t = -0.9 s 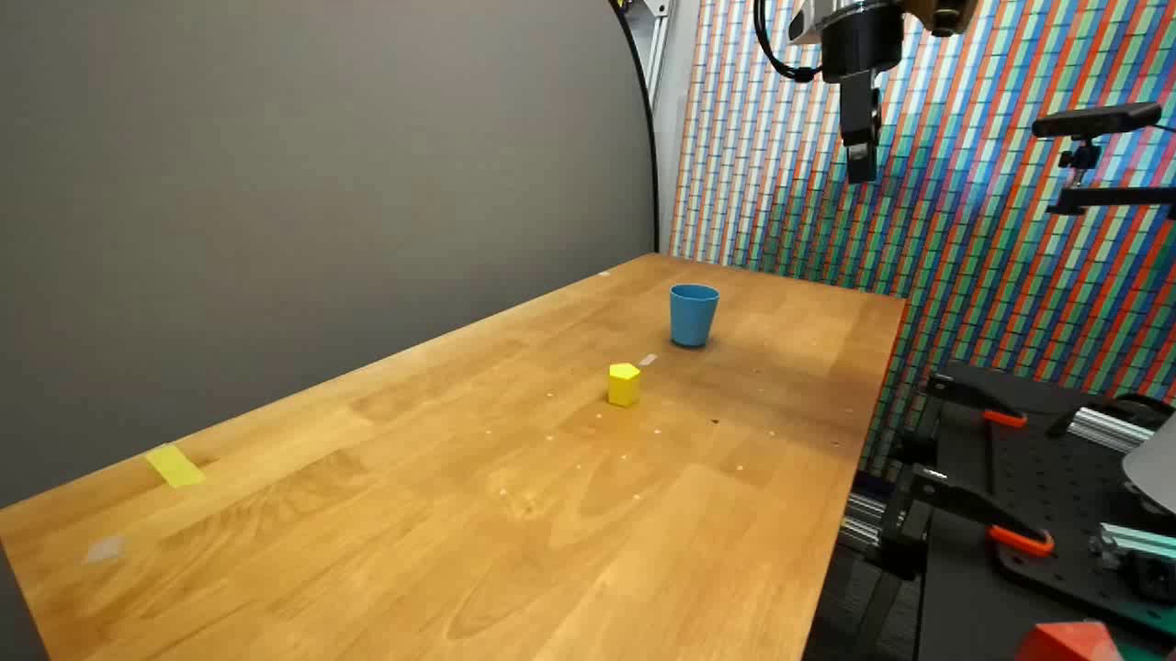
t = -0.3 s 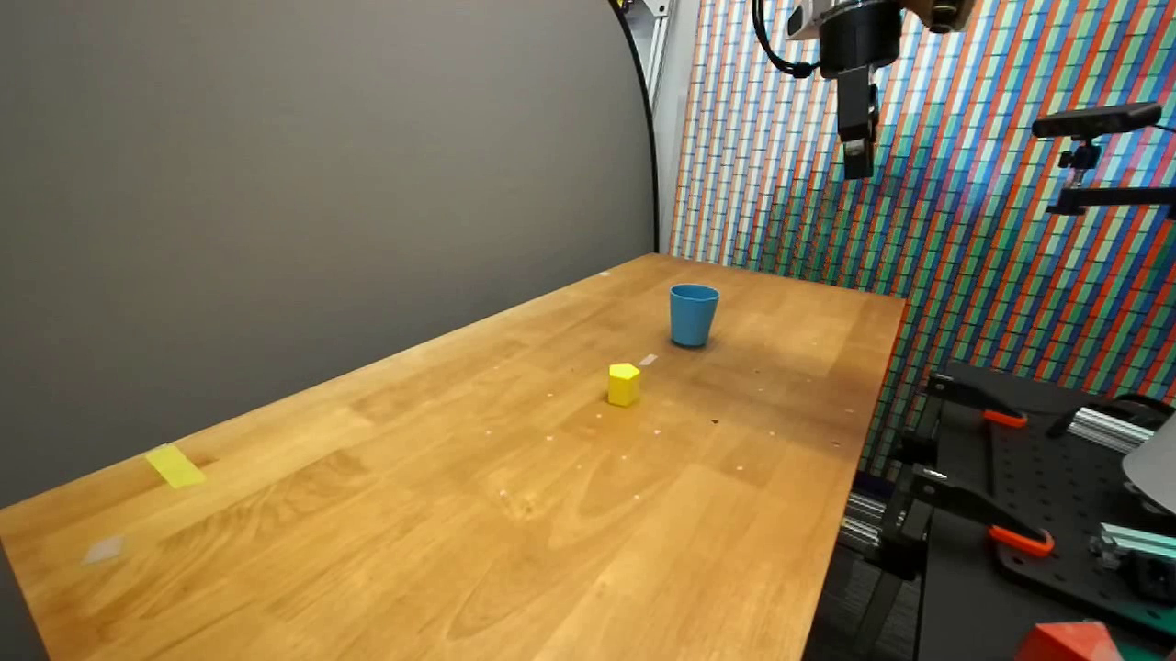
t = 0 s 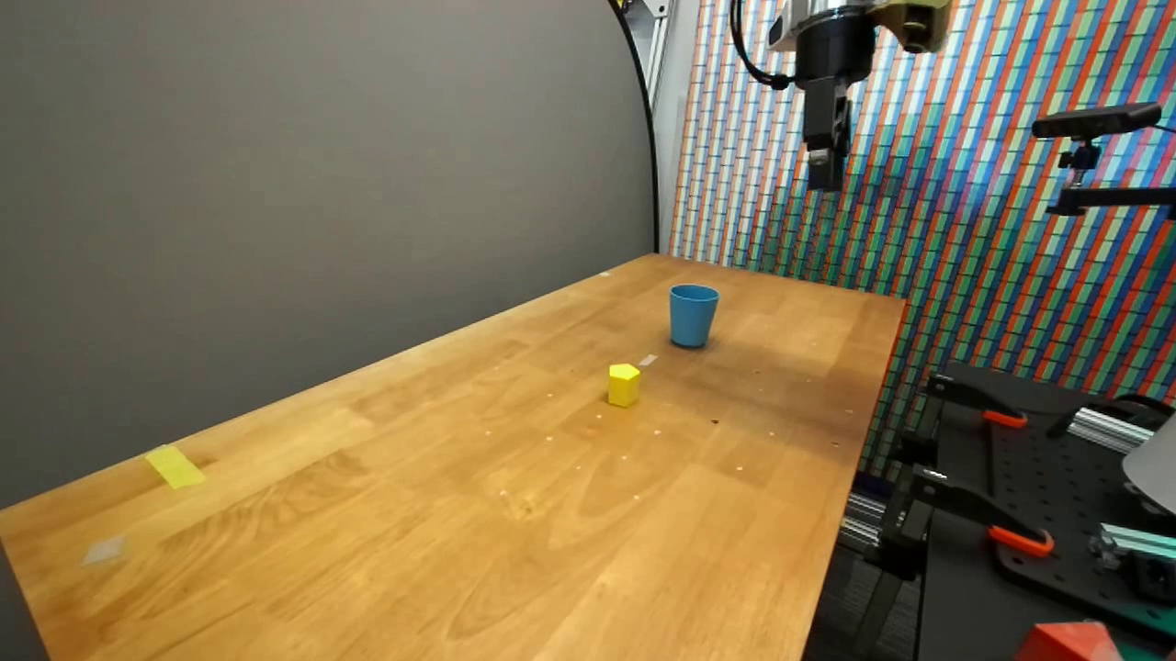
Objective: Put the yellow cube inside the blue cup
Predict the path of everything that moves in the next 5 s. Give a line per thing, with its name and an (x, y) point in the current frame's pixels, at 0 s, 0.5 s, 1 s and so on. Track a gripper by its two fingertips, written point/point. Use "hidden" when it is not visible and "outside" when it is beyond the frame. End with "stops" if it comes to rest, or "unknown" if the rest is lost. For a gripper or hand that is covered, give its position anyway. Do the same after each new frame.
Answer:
yellow block: (623, 384) (623, 384) (623, 384) (623, 384) (627, 383) (632, 380) (639, 283) (676, 254) (687, 281) hidden hidden
gripper: (831, 192)/(819, 191) (699, 255)/(675, 263) (634, 321)/(597, 343) (635, 360)/(594, 386) (647, 374)/(611, 395) (649, 386)/(626, 398) (657, 293)/(631, 299) (692, 262)/(666, 265) (704, 288)/(675, 291) (714, 262)/(659, 266) (731, 180)/(682, 186)

